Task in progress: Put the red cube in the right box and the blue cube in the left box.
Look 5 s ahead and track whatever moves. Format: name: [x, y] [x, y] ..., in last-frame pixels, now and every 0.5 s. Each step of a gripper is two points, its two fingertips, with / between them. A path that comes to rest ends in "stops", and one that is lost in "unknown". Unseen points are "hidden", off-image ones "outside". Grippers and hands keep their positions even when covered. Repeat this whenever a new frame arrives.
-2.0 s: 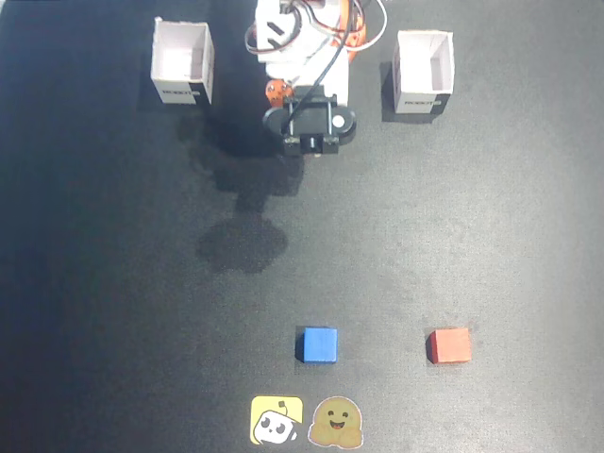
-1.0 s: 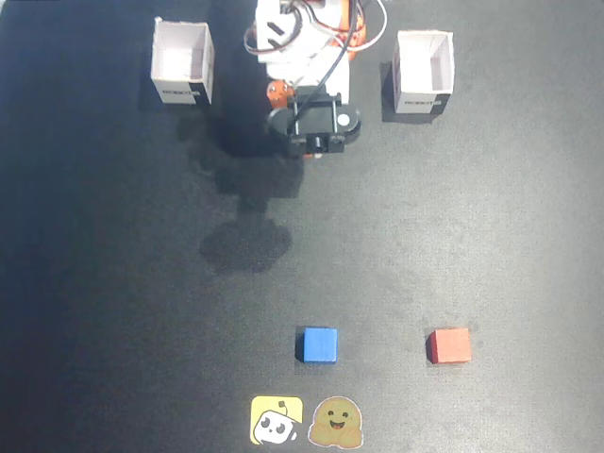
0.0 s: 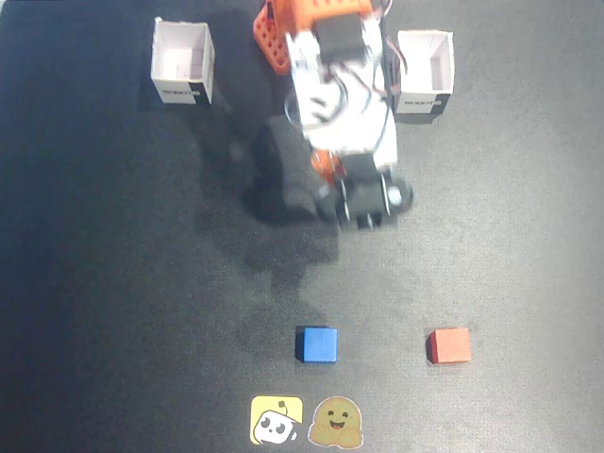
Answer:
red cube: [451, 345] [451, 345] [451, 345] hidden hidden hidden [451, 345] [451, 344] [450, 339] [423, 311] [329, 237]
gripper: [359, 202]/[359, 202] [394, 256]/[388, 257] [424, 295]/[404, 297] [452, 319]/[424, 323] [469, 339]/[435, 345] [479, 343]/[433, 352] [478, 345]/[433, 354] [478, 351]/[442, 358] [472, 349]/[443, 354] [442, 322]/[412, 326] [361, 261]/[329, 262]

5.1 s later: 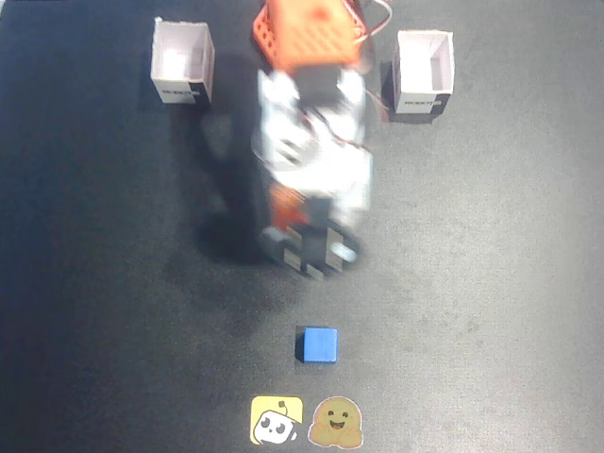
red cube: [307, 220] hidden [185, 119] [144, 65] [160, 65] [175, 65] [185, 65] hidden [185, 65] stops
gripper: [333, 247]/[302, 246] [258, 185]/[227, 178] [195, 136]/[169, 120] [156, 76]/[138, 52] [173, 64]/[161, 39] [176, 64]/[162, 32] [169, 70]/[167, 66] [211, 125]/[211, 125] [296, 152]/[296, 152] [330, 163]/[330, 163] [330, 223]/[330, 223]

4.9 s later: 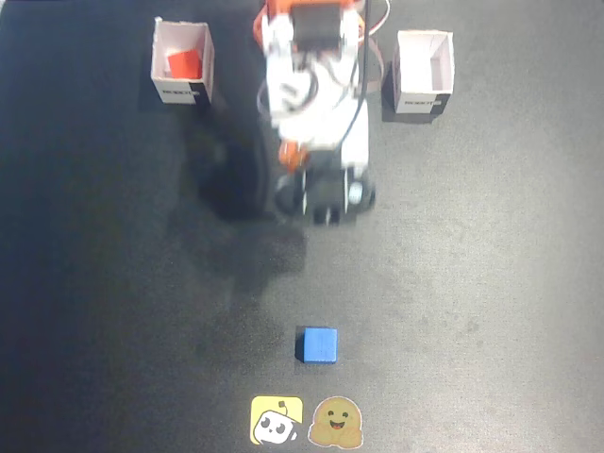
blue cube: [320, 344] hidden hidden [320, 344] [320, 344] [320, 344] [323, 335] [325, 317] [337, 257] [389, 167] [438, 115]
gripper: [332, 207]/[332, 207] [313, 275]/[309, 275] [317, 317]/[291, 317] [336, 344]/[302, 345] [345, 359]/[303, 360] [344, 362]/[304, 363] [343, 358]/[316, 358] [342, 329]/[314, 328] [349, 279]/[320, 280] [399, 189]/[370, 197] [447, 124]/[424, 141]

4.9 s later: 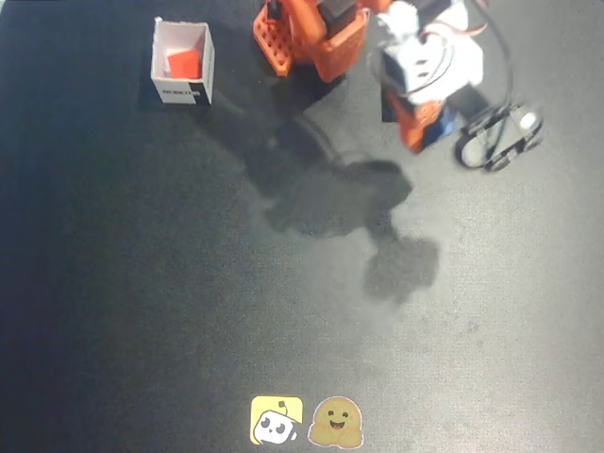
blue cube: [436, 125] [445, 78] [438, 63] [441, 54] [432, 69] [426, 81] stops
gripper: [442, 136]/[418, 152] [452, 82]/[433, 102] [442, 61]/[425, 83] [446, 52]/[433, 75] [454, 51]/[438, 83] [452, 55]/[446, 65] [428, 98]/[428, 98] [355, 155]/[355, 155] [314, 160]/[314, 160] [315, 160]/[315, 160] [310, 155]/[310, 155]

